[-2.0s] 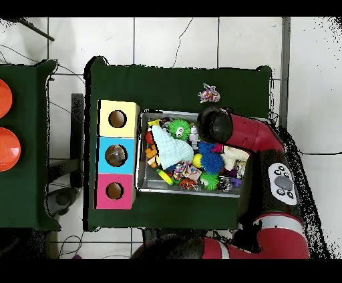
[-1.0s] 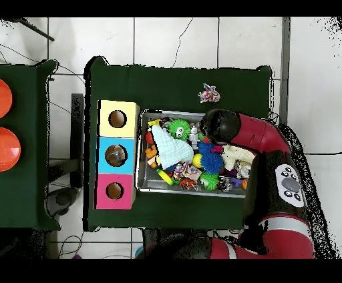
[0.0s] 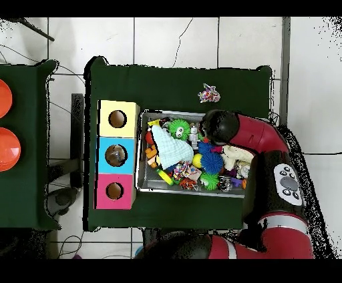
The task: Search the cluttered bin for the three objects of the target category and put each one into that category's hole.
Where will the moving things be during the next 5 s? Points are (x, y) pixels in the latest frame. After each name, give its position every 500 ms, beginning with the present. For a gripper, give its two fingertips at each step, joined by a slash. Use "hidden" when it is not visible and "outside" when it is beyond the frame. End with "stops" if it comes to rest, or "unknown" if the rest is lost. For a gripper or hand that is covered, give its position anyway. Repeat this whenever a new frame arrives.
gripper: (209, 127)/(219, 125) (207, 129)/(217, 127) (205, 132)/(215, 130) (205, 134)/(215, 132) (206, 134)/(216, 132) (206, 133)/(215, 131) (206, 131)/(215, 129) stops

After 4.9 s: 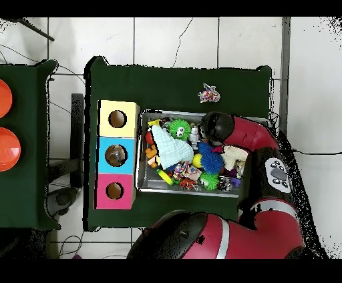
gripper: (206, 131)/(216, 129) (210, 132)/(210, 132) (210, 132)/(210, 132) (210, 132)/(210, 132) (216, 128)/(216, 128) (223, 123)/(223, 123) (223, 122)/(223, 122) (222, 125)/(222, 125) (222, 129)/(222, 129) (222, 128)/(222, 128) (221, 125)/(221, 125)

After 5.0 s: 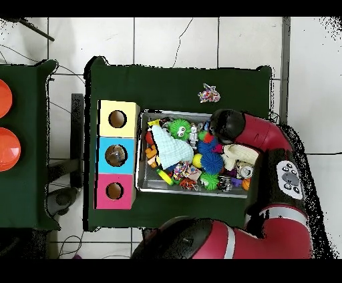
gripper: (221, 126)/(221, 126) (221, 120)/(221, 120) (225, 119)/(225, 119) (221, 119)/(230, 117) (220, 116)/(230, 114) (220, 111)/(230, 108) (217, 109)/(227, 106) (217, 108)/(227, 105) (217, 117)/(227, 114) (219, 118)/(230, 115) (221, 114)/(232, 111)

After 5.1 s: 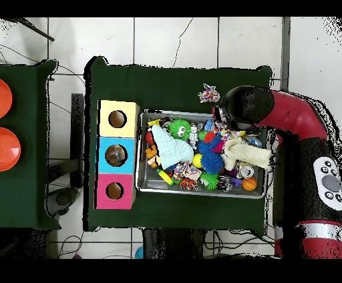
crumpled polka-dot paper: (228, 130) (228, 130) (228, 131) (229, 131) (229, 131) (229, 131) (229, 131) (229, 131) (229, 132) (228, 134) (228, 138)
gripper: (221, 114)/(232, 111) (219, 117)/(229, 113) (223, 123)/(232, 120) (227, 128)/(236, 125) (224, 128)/(234, 125) (221, 128)/(230, 124) (221, 127)/(229, 124) (225, 126)/(225, 126) (225, 126)/(225, 126) (227, 127)/(227, 127) (231, 128)/(231, 128)

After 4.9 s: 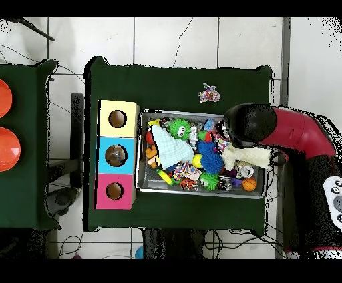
crumpled polka-dot paper: (228, 138) (227, 139) (204, 135) hidden hidden hidden hidden hidden hidden hidden (186, 122)
gripper: (230, 128)/(230, 128) (232, 128)/(232, 128) (211, 125)/(211, 125) (185, 119)/(185, 119) (178, 123)/(178, 123) (182, 124)/(182, 124) (178, 123)/(189, 123) (179, 123)/(190, 123) (184, 123)/(195, 123) (184, 125)/(195, 125) (184, 129)/(195, 129)

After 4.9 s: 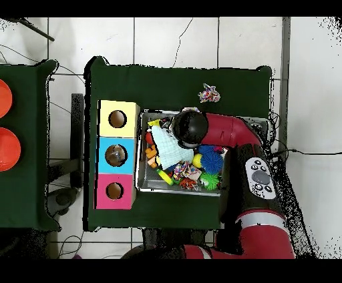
crumpled polka-dot paper: (186, 122) (186, 122) (188, 122) (189, 123) (193, 121) hidden (191, 119) (181, 136) (172, 154) (167, 170) (160, 187)
gripper: (184, 129)/(195, 129) (184, 128)/(195, 128) (190, 129)/(192, 129) (191, 129)/(191, 129) (192, 127)/(192, 127) (195, 125)/(195, 125) (193, 125)/(193, 125) (176, 145)/(176, 145) (166, 163)/(166, 163) (163, 181)/(163, 181) (154, 197)/(154, 197)

